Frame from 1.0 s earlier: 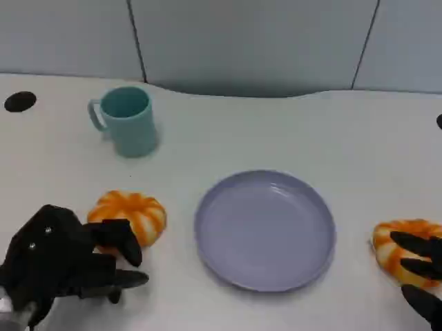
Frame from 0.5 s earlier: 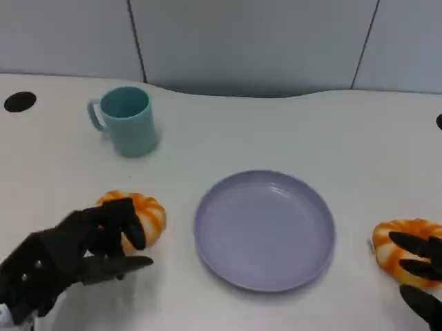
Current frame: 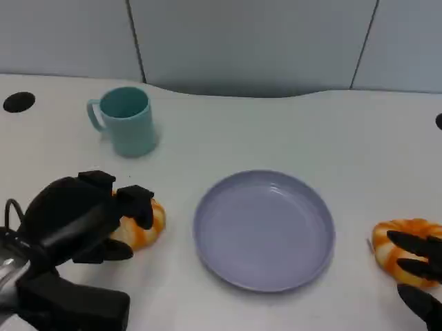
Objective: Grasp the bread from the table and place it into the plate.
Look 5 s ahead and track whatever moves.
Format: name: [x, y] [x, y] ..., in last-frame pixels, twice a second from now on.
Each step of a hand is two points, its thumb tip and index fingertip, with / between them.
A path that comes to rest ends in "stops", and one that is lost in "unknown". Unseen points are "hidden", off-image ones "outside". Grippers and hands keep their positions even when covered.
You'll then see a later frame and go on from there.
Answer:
orange striped bread: [127, 222] [127, 222] [128, 221] [131, 216] [141, 200] [151, 187] [165, 166] [201, 152] [272, 193] [273, 212] [274, 223]
left robot hand: [132, 254]/[147, 228] [113, 261]/[156, 192] [117, 245]/[153, 194] [122, 231]/[149, 193] [133, 217]/[149, 185] [146, 204]/[155, 171] [165, 189]/[163, 147] [198, 182]/[202, 133] [252, 212]/[276, 179] [244, 212]/[286, 192] [239, 203]/[297, 174]

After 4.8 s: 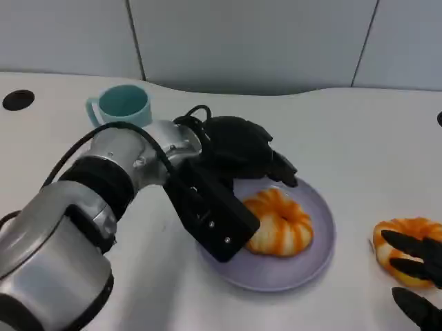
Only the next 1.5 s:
left robot hand: [240, 210]/[296, 185] [238, 193]/[300, 157] [185, 224]/[226, 181] [142, 249]/[166, 201]

